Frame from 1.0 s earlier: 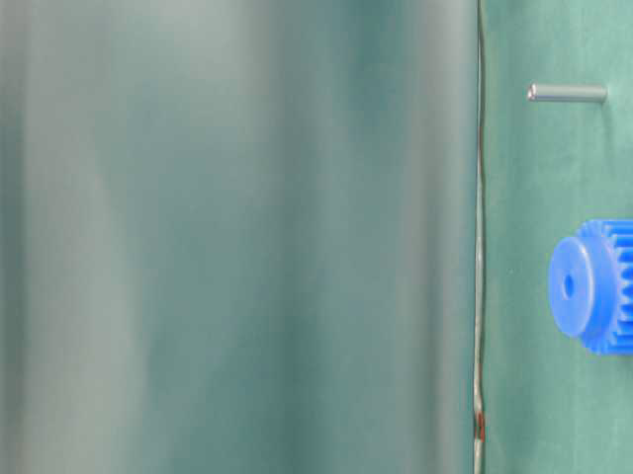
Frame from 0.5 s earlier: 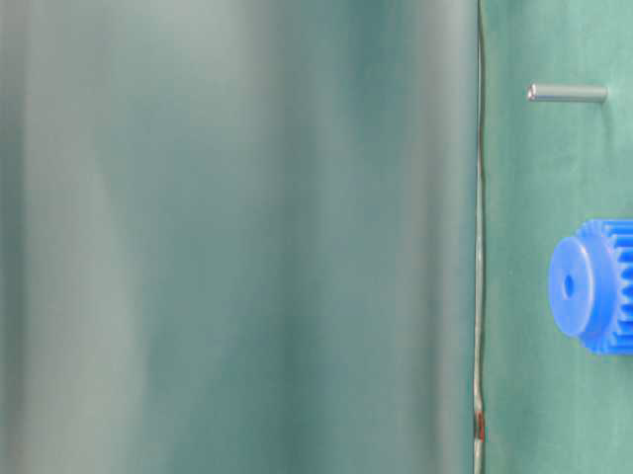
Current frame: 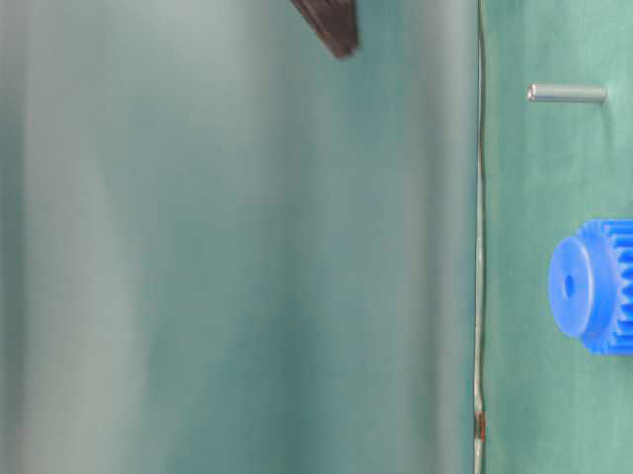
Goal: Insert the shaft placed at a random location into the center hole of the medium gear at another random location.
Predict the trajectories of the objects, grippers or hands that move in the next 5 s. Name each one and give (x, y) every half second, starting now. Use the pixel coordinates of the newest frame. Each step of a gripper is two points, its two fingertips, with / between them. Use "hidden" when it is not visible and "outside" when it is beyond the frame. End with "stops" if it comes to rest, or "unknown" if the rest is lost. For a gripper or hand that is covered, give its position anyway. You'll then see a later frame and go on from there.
silver metal shaft: (568, 93) (568, 93) (568, 93) (564, 92) (534, 91) (476, 94) (469, 125) (478, 225) (489, 281) (507, 283) (525, 285)
black gripper: (342, 56)/(350, 49) (520, 111)/(492, 103) (545, 110)/(521, 103) (535, 103)/(527, 101) (501, 101)/(494, 99) (443, 104)/(437, 102) (435, 135)/(430, 133) (437, 237)/(433, 233) (446, 294)/(441, 290) (464, 297)/(458, 293) (481, 300)/(475, 296)

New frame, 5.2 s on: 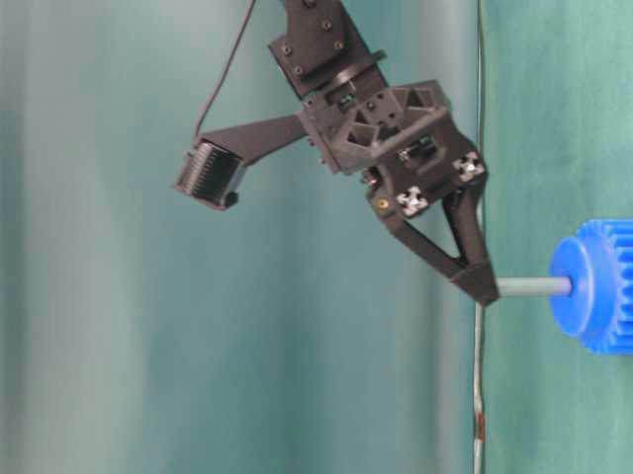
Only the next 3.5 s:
silver metal shaft: (532, 286) (535, 289) (536, 291) (536, 290) (535, 289) (550, 287) (576, 285) (596, 283)
black gripper: (489, 301)/(483, 297) (492, 304)/(486, 300) (494, 306)/(488, 302) (494, 305)/(488, 301) (494, 304)/(488, 300) (509, 302)/(503, 299) (536, 300)/(529, 296) (558, 297)/(551, 293)

